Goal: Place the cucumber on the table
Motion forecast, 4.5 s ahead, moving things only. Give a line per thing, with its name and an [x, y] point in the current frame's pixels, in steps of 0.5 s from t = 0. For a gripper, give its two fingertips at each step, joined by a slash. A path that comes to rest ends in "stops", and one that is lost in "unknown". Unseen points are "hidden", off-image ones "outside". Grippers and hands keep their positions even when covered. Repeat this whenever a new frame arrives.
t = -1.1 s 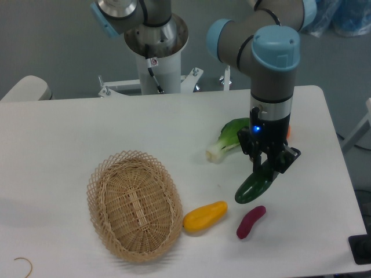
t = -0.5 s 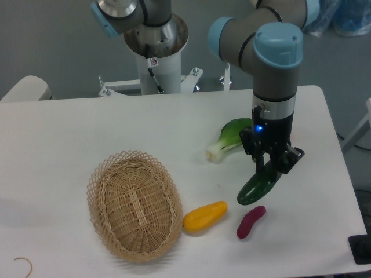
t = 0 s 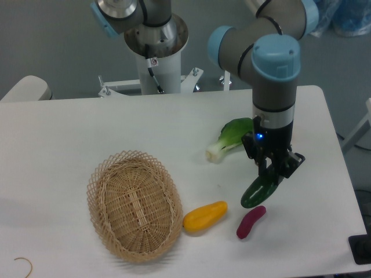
dark green cucumber: [263, 186] [279, 205] [282, 190] [271, 183] [257, 178] [242, 173] stops
gripper: [277, 181]/[263, 173] [292, 200]/[279, 193] [293, 191]/[285, 183] [279, 181]/[272, 172] [259, 175]/[252, 165] [249, 176]/[242, 166] [249, 180]/[236, 162] [263, 184]/[243, 162] [312, 197]/[283, 177] [346, 158]/[315, 135]

